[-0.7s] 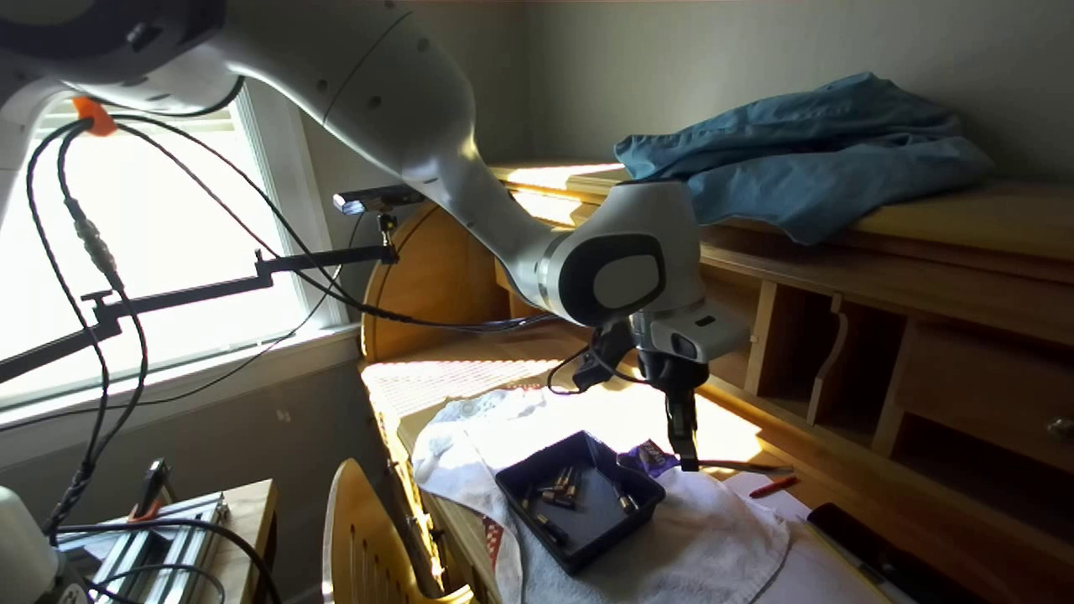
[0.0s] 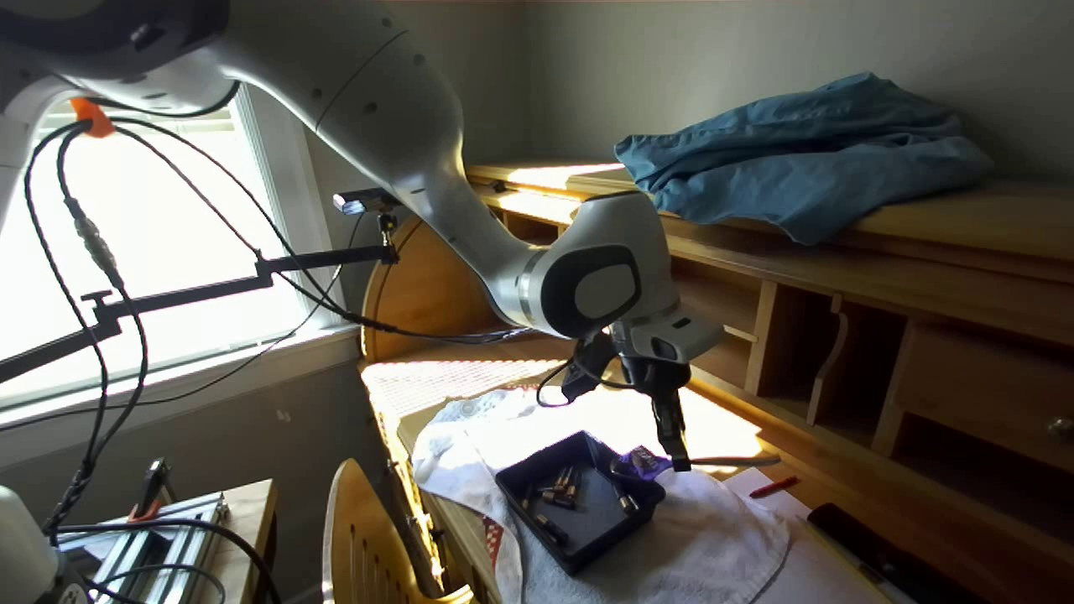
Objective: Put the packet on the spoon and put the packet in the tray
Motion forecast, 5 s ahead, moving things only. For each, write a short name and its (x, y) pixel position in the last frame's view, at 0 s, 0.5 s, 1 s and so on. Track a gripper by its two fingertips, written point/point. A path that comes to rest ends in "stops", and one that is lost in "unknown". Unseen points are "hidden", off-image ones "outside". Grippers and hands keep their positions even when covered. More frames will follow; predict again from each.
metal spoon: (701, 461) (697, 452) (687, 440) (678, 435) (675, 430) (675, 426) (674, 423) (674, 421) (673, 418) (670, 442) (667, 475)
purple packet: (641, 463) (640, 459) (633, 451) (620, 450) (614, 449) (614, 448) (603, 465) (586, 490) (568, 515) stops
gripper: (683, 468)/(683, 464) (684, 461)/(683, 457) (675, 448)/(674, 443) (667, 441)/(666, 437) (667, 440)/(666, 436) (667, 437)/(667, 433) (671, 422)/(670, 418) (670, 414)/(669, 410) (667, 418)/(665, 414) (662, 458)/(662, 453) (653, 486)/(653, 479)

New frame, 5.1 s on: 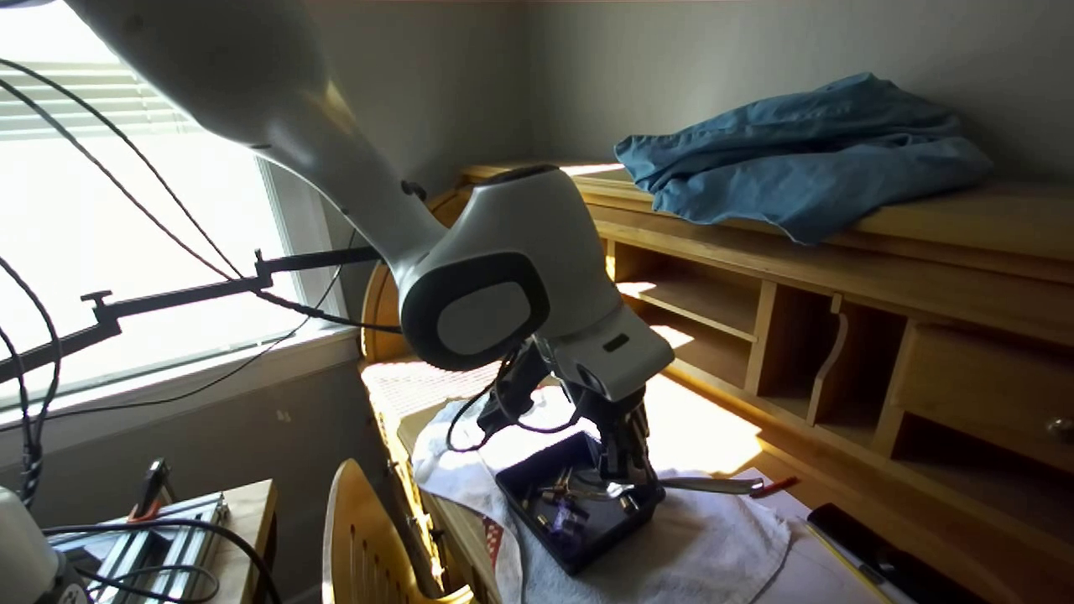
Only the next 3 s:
metal spoon: (665, 483) (686, 521) (713, 562) (714, 585) (704, 596) stops
gripper: (648, 490)/(649, 482) (669, 525)/(670, 517) (697, 567)/(698, 558) (718, 594)/(718, 586) outside outside/(730, 591) (733, 578)/(721, 513)

